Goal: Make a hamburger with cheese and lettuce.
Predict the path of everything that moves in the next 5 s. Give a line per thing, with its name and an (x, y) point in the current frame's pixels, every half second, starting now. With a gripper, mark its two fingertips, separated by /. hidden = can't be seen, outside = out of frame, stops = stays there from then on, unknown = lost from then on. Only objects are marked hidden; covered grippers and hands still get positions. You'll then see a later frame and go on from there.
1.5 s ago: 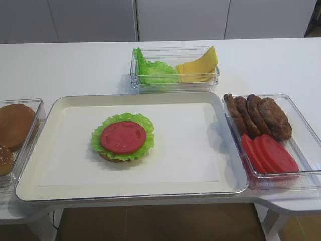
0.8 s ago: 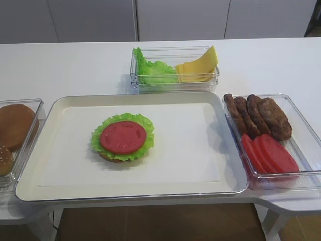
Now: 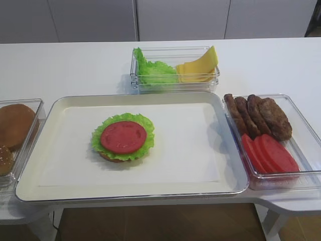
brown burger patty: (236, 114) (236, 114) (236, 114) (236, 114) (236, 114) (236, 114) (236, 114) (236, 115) (237, 114) (238, 111) (237, 102)
robot's right gripper: outside outside outside outside (245, 62)/(269, 61) (218, 93)/(238, 86) (220, 105)/(234, 99) (223, 107)/(236, 102) (226, 106)/(234, 103) (228, 105)/(234, 103) (228, 85)/(234, 83)

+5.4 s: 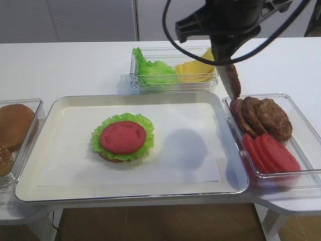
brown burger patty: (229, 79) (185, 94) (141, 114) (139, 114) (137, 116) (136, 120) (134, 123) (130, 131) stops
robot's right gripper: (215, 57)/(222, 54) (170, 70)/(176, 67) (124, 98)/(130, 94) (120, 100)/(125, 96) (119, 100)/(124, 96) (119, 106)/(124, 102) (116, 108)/(126, 101) (113, 111)/(126, 101) (117, 106)/(138, 93) (183, 60)/(205, 54) (272, 63)/(298, 61)

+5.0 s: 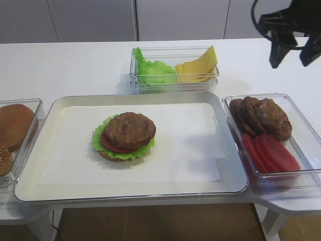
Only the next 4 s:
robot's right gripper: (272, 63)/(298, 61) outside outside outside stops

